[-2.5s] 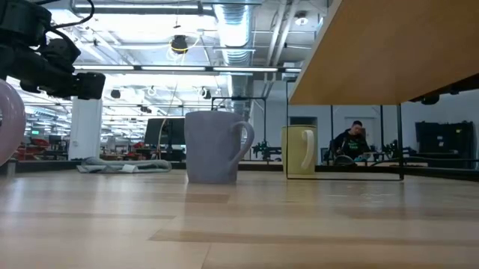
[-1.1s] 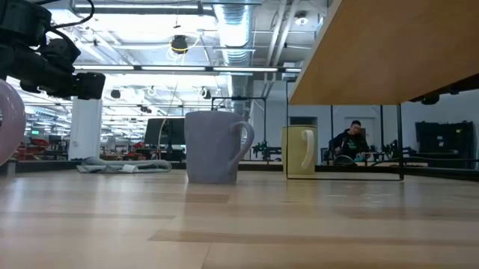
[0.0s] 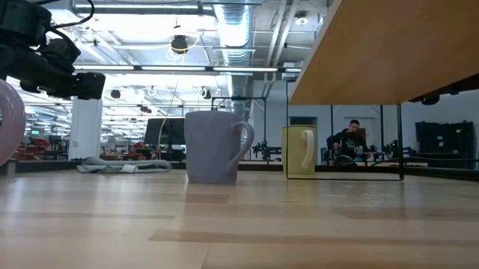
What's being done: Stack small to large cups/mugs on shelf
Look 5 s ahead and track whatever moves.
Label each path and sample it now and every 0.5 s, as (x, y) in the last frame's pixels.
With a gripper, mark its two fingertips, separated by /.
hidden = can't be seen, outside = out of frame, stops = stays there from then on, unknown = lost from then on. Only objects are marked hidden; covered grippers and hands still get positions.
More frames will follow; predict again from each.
robot's right gripper: (376, 95)/(381, 97) (377, 84)/(382, 86) (366, 44)/(371, 48) (329, 25)/(334, 30) (302, 50)/(307, 54) (292, 75)/(298, 80) (300, 94)/(310, 99) (304, 99)/(314, 104) (306, 100)/(318, 107) (304, 115)/(317, 119) (300, 138)/(314, 140)

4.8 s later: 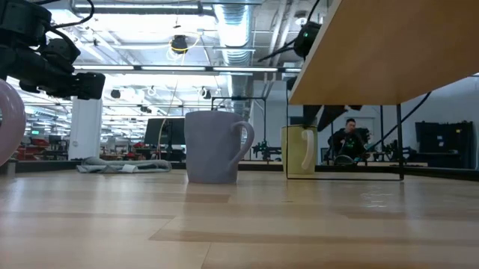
yellow mug: (299, 150) (299, 150) (297, 150) (295, 149) (295, 149) (295, 149) (291, 140) (280, 111) (275, 72) (296, 38) (332, 13)
robot's right gripper: (303, 133)/(317, 136) (300, 146)/(314, 148) (304, 148)/(310, 148) (305, 148)/(308, 148) (306, 148)/(309, 148) (306, 148)/(309, 148) (302, 139)/(304, 139) (292, 105)/(294, 105) (291, 62)/(293, 63) (321, 17)/(323, 19) outside

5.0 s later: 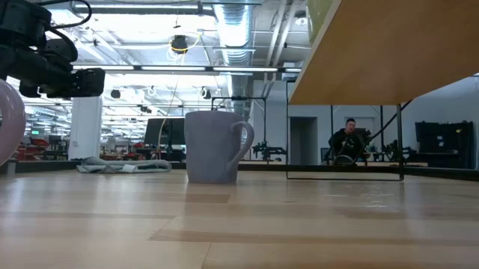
yellow mug: (332, 13) hidden hidden hidden (347, 10) hidden hidden hidden hidden hidden hidden
robot's right gripper: outside (409, 9)/(407, 12) (413, 6)/(409, 10) (406, 13)/(403, 17) (397, 19)/(394, 22) (400, 31)/(397, 34) (401, 30)/(397, 33) (396, 37)/(393, 39) (398, 42)/(395, 44) stops

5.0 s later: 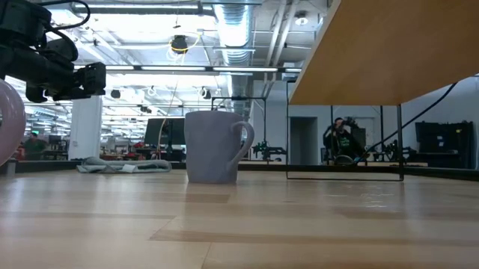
robot's left gripper: (93, 96)/(105, 95) (93, 96)/(105, 95) (93, 96)/(105, 95) (93, 96)/(105, 95) (93, 96)/(105, 95) (93, 96)/(105, 95) (93, 96)/(105, 95) (93, 96)/(105, 95) (93, 96)/(105, 95) (117, 97)/(125, 92) (130, 86)/(130, 77)
robot's right gripper: (398, 44)/(394, 47) (397, 44)/(393, 47) (396, 43)/(392, 46) (398, 42)/(391, 48) (401, 40)/(389, 50) (419, 49)/(403, 59) (437, 63)/(421, 67) (411, 49)/(410, 48) (393, 7)/(400, 9) outside/(423, 2) outside/(420, 1)

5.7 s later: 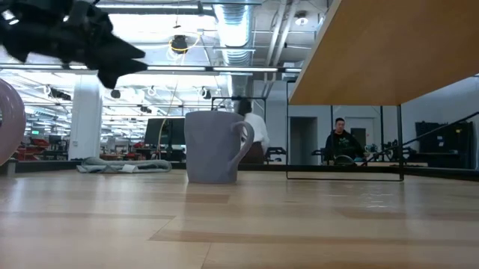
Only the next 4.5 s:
lavender mug: (216, 147) (216, 147) (216, 147) (216, 147) (216, 147) (212, 147) (214, 138) (222, 124) (230, 109) (237, 97)
robot's left gripper: (149, 67)/(146, 58) (180, 80)/(179, 70) (200, 89)/(202, 79) (198, 110)/(201, 105) (195, 122)/(199, 117) (191, 144)/(194, 141) (195, 142)/(195, 142) (202, 143)/(202, 143) (221, 106)/(222, 106) (226, 96)/(226, 96)
robot's right gripper: outside/(410, 2) outside/(411, 2) outside/(411, 2) outside/(410, 2) outside/(407, 2) outside/(408, 2) (400, 3)/(407, 8) (398, 11)/(405, 15) stops

